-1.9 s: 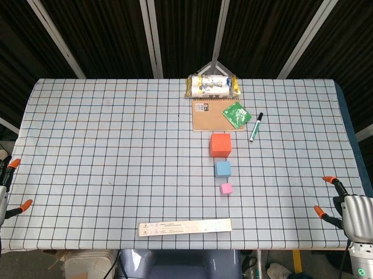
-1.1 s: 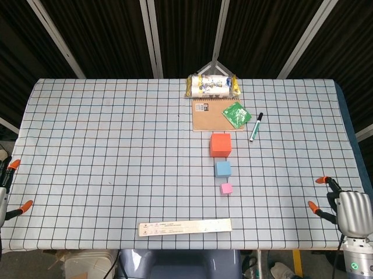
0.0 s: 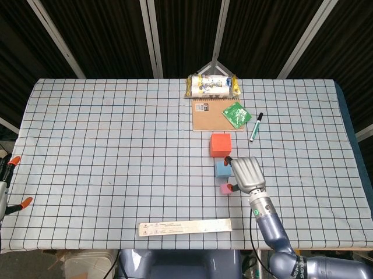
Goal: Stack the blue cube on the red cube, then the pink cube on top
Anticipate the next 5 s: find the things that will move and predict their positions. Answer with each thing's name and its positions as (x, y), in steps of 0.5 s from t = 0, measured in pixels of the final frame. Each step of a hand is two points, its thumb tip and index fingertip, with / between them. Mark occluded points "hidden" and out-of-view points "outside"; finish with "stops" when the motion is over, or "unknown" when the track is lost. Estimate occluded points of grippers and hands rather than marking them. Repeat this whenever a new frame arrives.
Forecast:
blue cube: (223, 169) (223, 169) (223, 169) (223, 169) (223, 169) (223, 170) (225, 168) (230, 156) (225, 141) (211, 140) (213, 135)
left robot hand: (31, 198)/(20, 157) (25, 196)/(10, 155) (24, 196)/(9, 155) (25, 195)/(9, 155) (26, 195)/(10, 155) (26, 195)/(10, 155) (26, 196)/(11, 155) (26, 196)/(11, 155) (24, 195)/(7, 154) (19, 193)/(2, 153) (18, 193)/(0, 153)
right robot hand: (228, 186)/(226, 165) (226, 177)/(223, 157) (223, 179)/(219, 160) (222, 178)/(219, 159) (223, 177)/(220, 161) (221, 177)/(219, 162) (224, 176)/(223, 160) (229, 165)/(229, 148) (223, 150)/(222, 132) (208, 148)/(207, 131) (211, 144)/(209, 127)

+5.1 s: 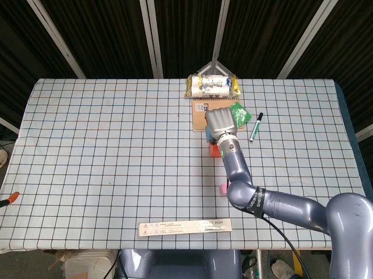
blue cube: (214, 134) (220, 137) stops
right robot hand: (212, 142)/(210, 126) (219, 145)/(216, 128) (220, 145)/(217, 128) (220, 145)/(216, 129) (221, 146)/(217, 130) (221, 146)/(217, 130) (221, 146)/(217, 130) (222, 147)/(217, 130) (222, 147)/(218, 130) (224, 148)/(218, 129) (225, 150)/(218, 124)

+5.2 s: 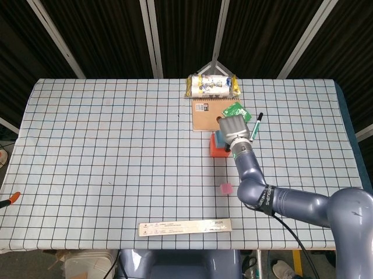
pink cube: (226, 189) (226, 189) (226, 189) (226, 189) (226, 189) (226, 189) (226, 189) (226, 188) (227, 185) (238, 170) (245, 146)
left robot hand: (20, 192)/(1, 153) (23, 194)/(6, 153) (26, 195)/(10, 154) (26, 194)/(11, 154) (26, 194)/(10, 153) (26, 194)/(11, 153) (27, 193)/(12, 153) (27, 193)/(12, 153) (28, 193)/(13, 153) (28, 194)/(13, 153) (25, 193)/(9, 153)
right robot hand: (226, 151)/(219, 121) (265, 152)/(260, 119) (272, 190)/(267, 160) (258, 205)/(252, 178) (240, 202)/(235, 179) (233, 198)/(228, 179) (230, 197)/(227, 181) (229, 194)/(227, 181) (229, 191)/(228, 179) (241, 176)/(240, 164) (247, 152)/(247, 139)

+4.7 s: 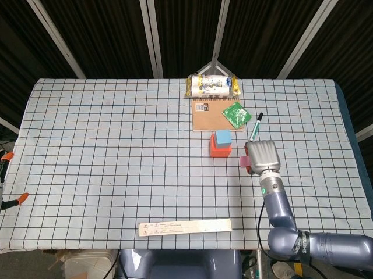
pink cube: (245, 162) (245, 135) (224, 135) (215, 135) (217, 134) (219, 133) (222, 133) stops
left robot hand: (28, 194)/(13, 153) (23, 192)/(6, 152) (23, 192)/(5, 152) (22, 191)/(4, 152) stops
right robot hand: (248, 167)/(247, 155) (246, 142)/(247, 128) (225, 142)/(225, 128) (218, 142)/(216, 128) (219, 141)/(218, 127) (221, 140)/(220, 126) (225, 140)/(223, 126) stops

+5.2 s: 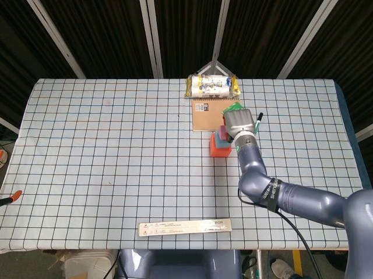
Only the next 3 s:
left robot hand: (21, 191)/(2, 151) (21, 191)/(2, 151) (21, 191)/(2, 151) (21, 192)/(2, 152) (21, 194)/(3, 153) (21, 196)/(2, 155) (25, 198)/(9, 157)
right robot hand: (228, 139)/(226, 126) (229, 141)/(226, 126) (232, 147)/(226, 123) (244, 156)/(238, 124) (280, 177)/(278, 140) (311, 214)/(315, 174) (309, 219)/(312, 178)

